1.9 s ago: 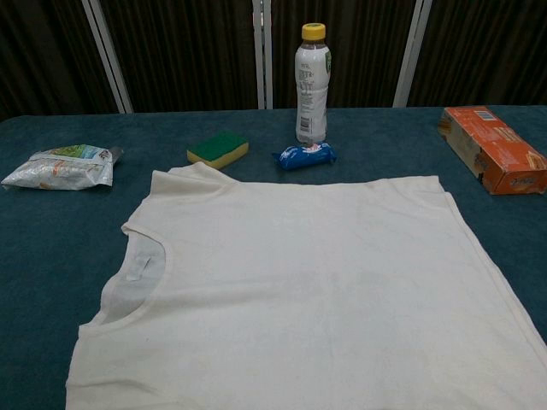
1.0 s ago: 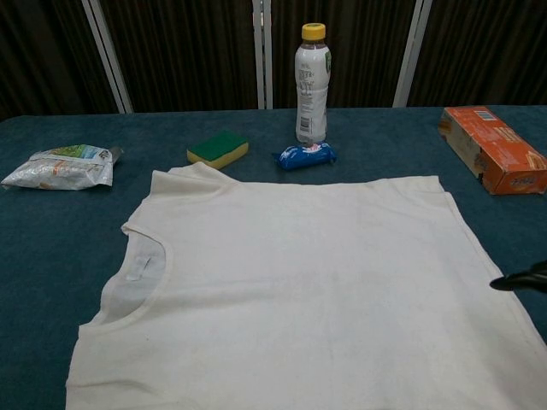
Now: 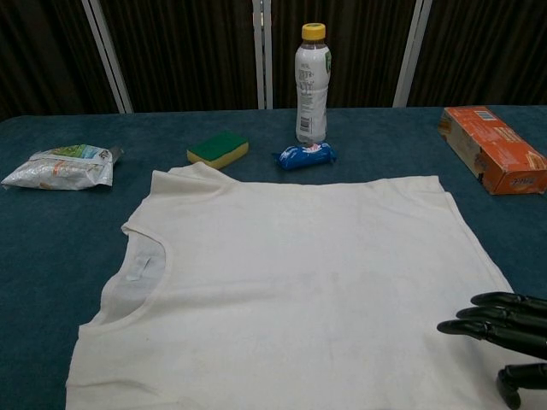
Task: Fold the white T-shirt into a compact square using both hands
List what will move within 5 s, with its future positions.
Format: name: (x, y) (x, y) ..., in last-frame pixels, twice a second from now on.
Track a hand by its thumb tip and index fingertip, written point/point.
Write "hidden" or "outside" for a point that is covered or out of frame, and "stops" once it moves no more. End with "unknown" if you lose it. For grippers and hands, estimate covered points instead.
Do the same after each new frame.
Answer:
left robot hand: outside outside outside outside (0, 408)/(25, 368) (14, 408)/(56, 380) (44, 408)/(92, 384) (64, 408)/(104, 387) (74, 408)/(106, 387) (73, 402)/(94, 379) (41, 395)/(55, 379)
right robot hand: (545, 408)/(515, 407) (545, 408)/(513, 391) (545, 408)/(537, 395) (545, 393)/(533, 383) (545, 381)/(530, 373) (545, 377)/(530, 369) (545, 377)/(530, 370) (545, 378)/(530, 370) (545, 378)/(530, 371) (545, 374)/(531, 367) (545, 376)/(539, 368)

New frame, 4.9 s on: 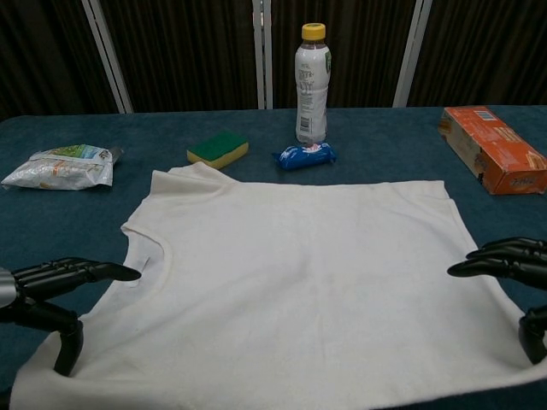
white T-shirt: (290, 305) (283, 323) (277, 338) (275, 338) (276, 316) (275, 292) (279, 284) (280, 283) stops
left robot hand: (47, 393)/(62, 374) (18, 403)/(28, 396) (0, 408)/(7, 408) (0, 392)/(8, 380) (42, 308)/(55, 291) (97, 229)/(110, 219) (115, 211)/(127, 201) (126, 211)/(140, 202) (136, 211)/(151, 203) stops
right robot hand: (545, 371)/(538, 362) (545, 395)/(541, 392) (545, 408)/(543, 408) (545, 397)/(541, 391) (499, 311)/(491, 304) (445, 231)/(436, 226) (431, 225)/(422, 220) (429, 221)/(421, 217) (428, 219)/(415, 211) (433, 221)/(391, 180) (507, 203)/(456, 147)

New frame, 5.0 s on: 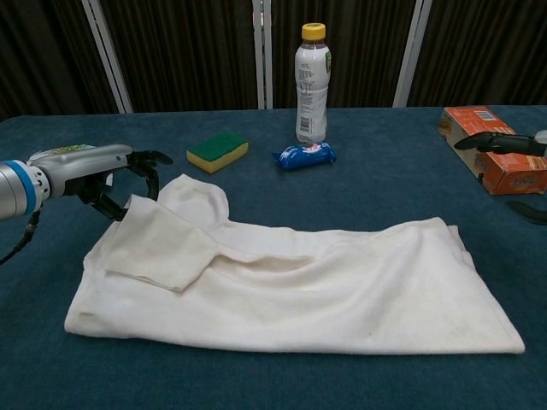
left robot hand: (137, 213)/(151, 203) (138, 215)/(153, 203) (126, 207)/(135, 195) (132, 221)/(132, 154) (131, 181)/(132, 113) (166, 174)/(174, 150) (183, 185)/(188, 173) (181, 193)/(185, 176) (179, 196)/(182, 178) (176, 184)/(179, 173) (171, 182)/(174, 171)

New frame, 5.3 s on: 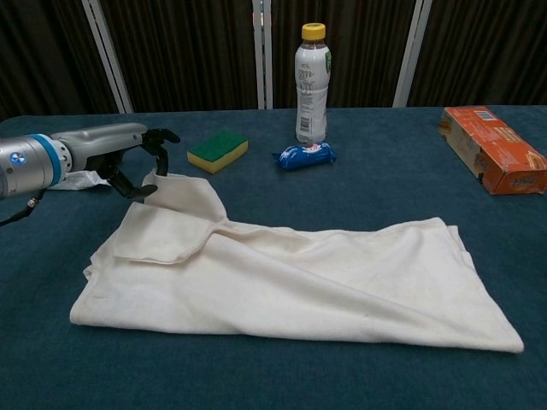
left robot hand: (156, 188)/(162, 176) (143, 207)/(149, 196) (138, 237)/(144, 230) (125, 254)/(145, 234) (89, 265)/(150, 180) (134, 240)/(177, 201) (158, 253)/(196, 229) (148, 273)/(188, 249) (125, 283)/(168, 258) (107, 279)/(153, 243) (47, 229)/(103, 140)

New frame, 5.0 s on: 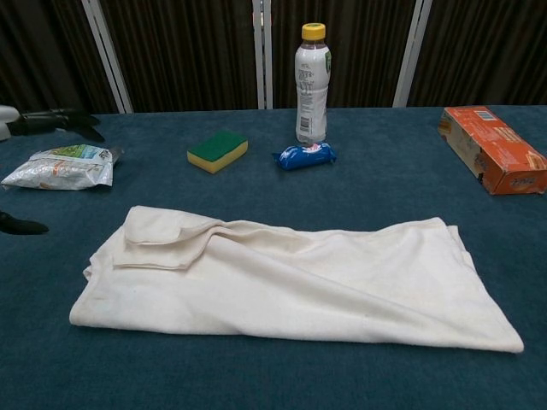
white T-shirt: (288, 278) (288, 278) (288, 278) (288, 278) (288, 278) (288, 278) (288, 278) (288, 278) (288, 278) (291, 278) (338, 279)
right robot hand: outside (545, 286)/(456, 211) (494, 304)/(417, 249) (470, 293)/(402, 252) (485, 290)/(415, 250) (505, 290)/(428, 253) (485, 288)/(408, 250) (467, 266)/(396, 235) (463, 265)/(421, 256) (468, 262)/(442, 259) (510, 260)/(498, 253)

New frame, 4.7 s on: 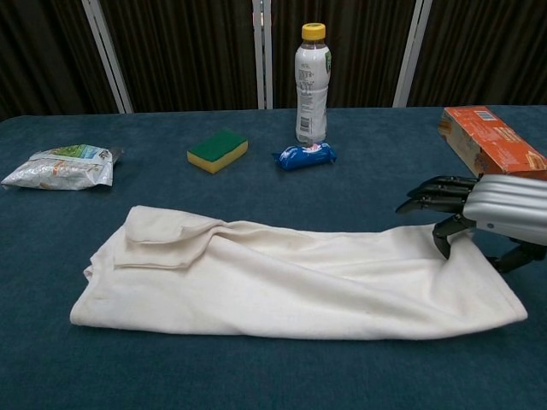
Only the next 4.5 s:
white T-shirt: (293, 278) (368, 280) (390, 282) (387, 280) (347, 272) (323, 272) (304, 272) (285, 272) stops
right robot hand: (474, 260)/(450, 258) (534, 260)/(530, 249) (545, 259)/(543, 250) (518, 245)/(509, 242) (411, 193)/(395, 202) (333, 184)/(315, 187) (266, 206)/(246, 198) (209, 219)/(188, 211) (251, 241)/(168, 161) (370, 221)/(292, 138)

